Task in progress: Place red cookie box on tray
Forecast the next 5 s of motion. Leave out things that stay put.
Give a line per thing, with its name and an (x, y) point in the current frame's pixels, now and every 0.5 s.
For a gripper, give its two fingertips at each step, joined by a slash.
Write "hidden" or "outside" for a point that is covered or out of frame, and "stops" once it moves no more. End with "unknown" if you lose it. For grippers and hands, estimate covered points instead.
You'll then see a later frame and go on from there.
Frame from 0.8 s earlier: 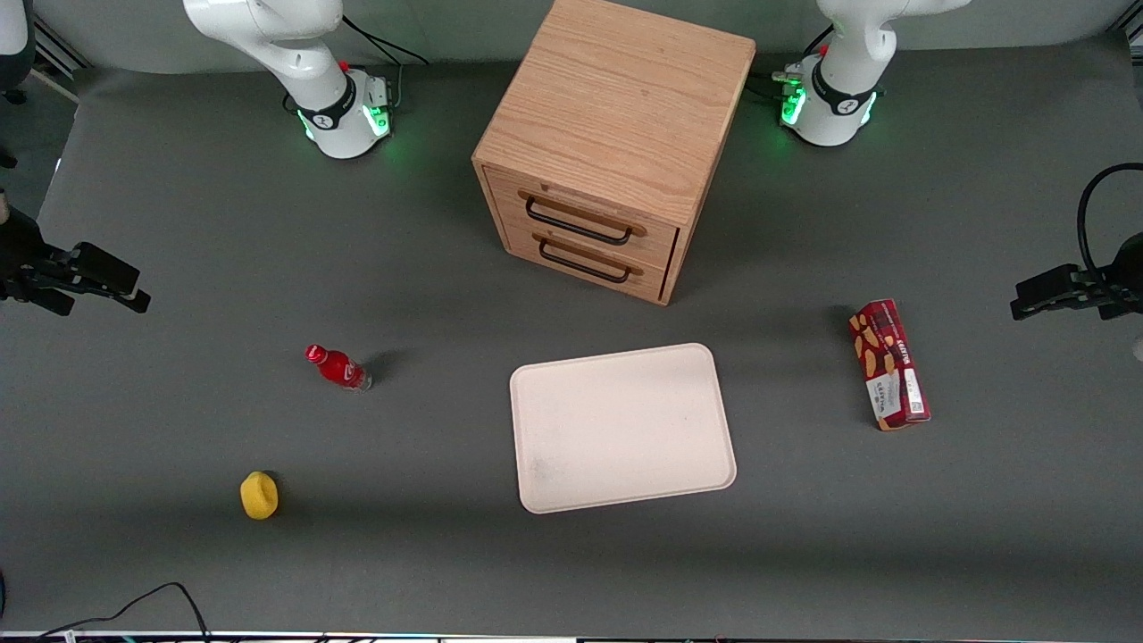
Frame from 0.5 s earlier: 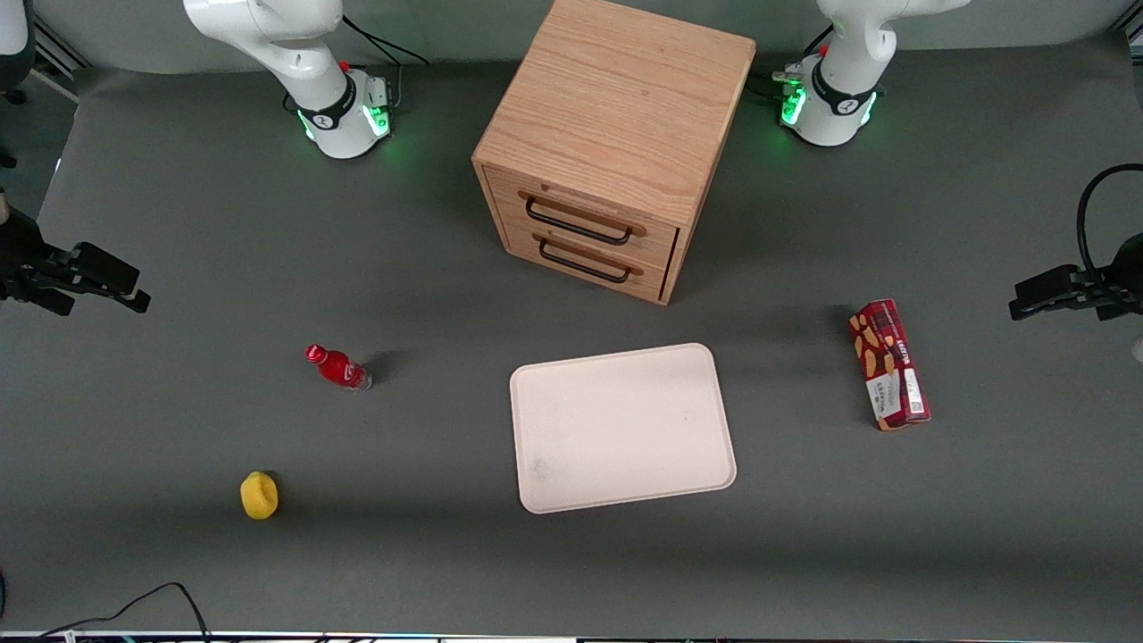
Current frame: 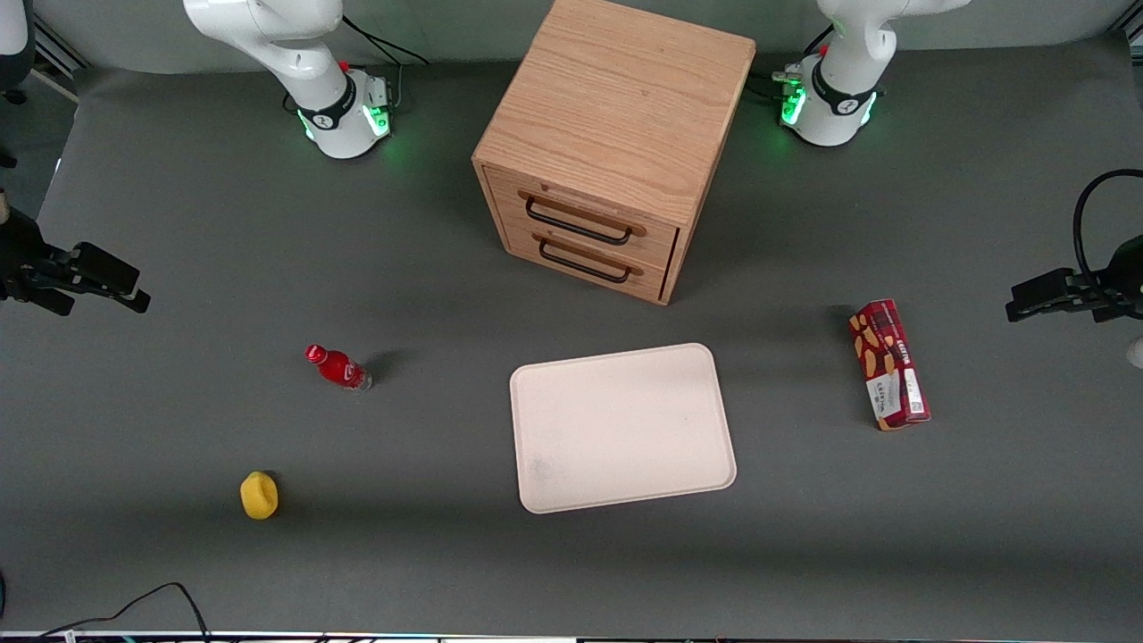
red cookie box: (889, 364) (889, 364) (889, 364) (889, 364) (889, 364) (889, 364) (889, 364) (884, 366) (863, 376) (759, 391) (705, 401)
gripper: (1012, 314)/(1091, 315) (1009, 317)/(1087, 317) (999, 316)/(1075, 316) (947, 346)/(1010, 345) (921, 361)/(975, 358) (889, 375)/(939, 371) (869, 376)/(910, 372) (886, 373)/(892, 372) (880, 381)/(884, 381) (756, 403)/(760, 403) (710, 410)/(714, 409)

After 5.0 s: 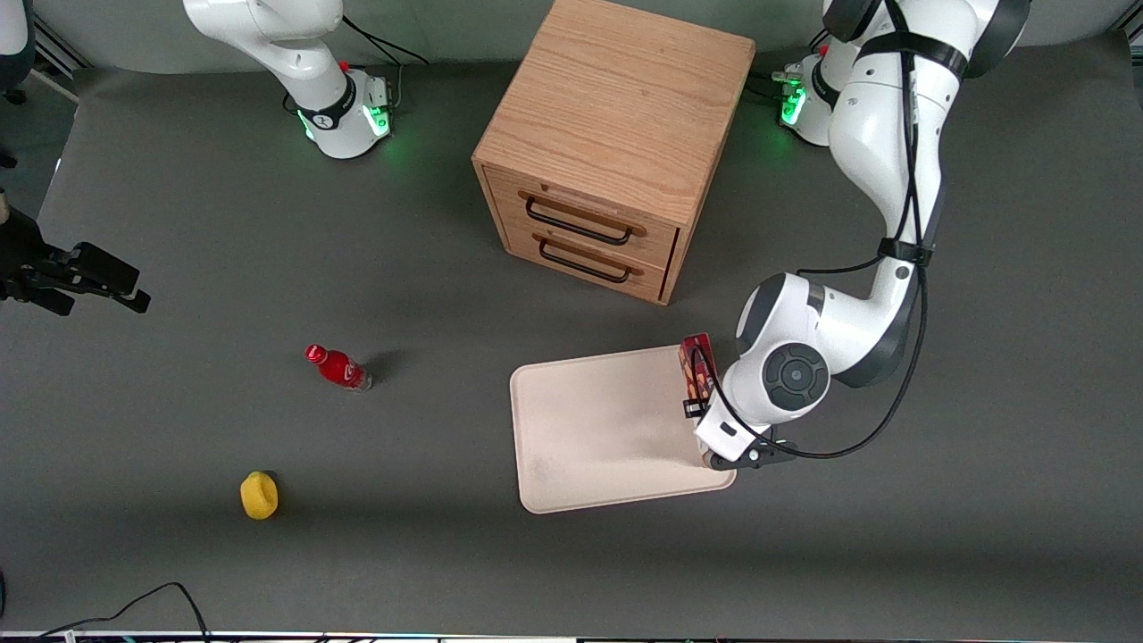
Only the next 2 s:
gripper: (710, 410)/(714, 409) (701, 422)/(717, 420) (714, 427)/(766, 419) (839, 394)/(903, 391) (952, 316)/(1021, 314)

